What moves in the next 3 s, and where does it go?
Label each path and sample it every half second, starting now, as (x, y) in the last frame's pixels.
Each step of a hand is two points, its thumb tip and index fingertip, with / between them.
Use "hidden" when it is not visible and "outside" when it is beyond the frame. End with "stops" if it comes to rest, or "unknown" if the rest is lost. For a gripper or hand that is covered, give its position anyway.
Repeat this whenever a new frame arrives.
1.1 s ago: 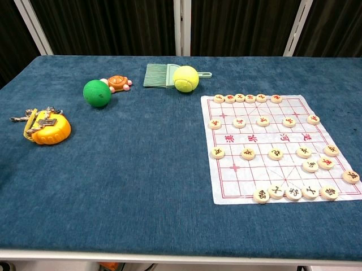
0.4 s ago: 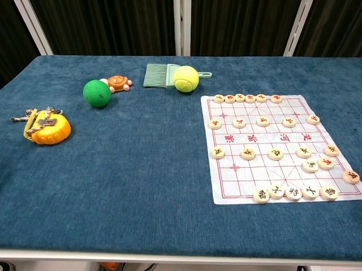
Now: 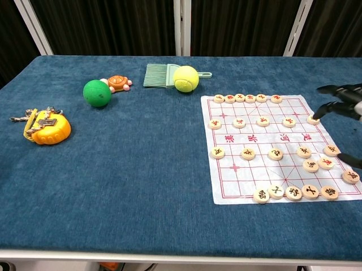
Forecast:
wooden xiangqi piece with black horse character: (310, 165) (310, 165) (310, 165) (307, 164) (293, 167) (286, 175) (285, 176)
five-fingered robot hand: (338, 155)/(314, 118) (314, 173)/(298, 147) (312, 174)/(300, 158) (309, 173)/(299, 158) (297, 176)/(285, 161) (290, 182)/(277, 167) (294, 181)/(274, 158)

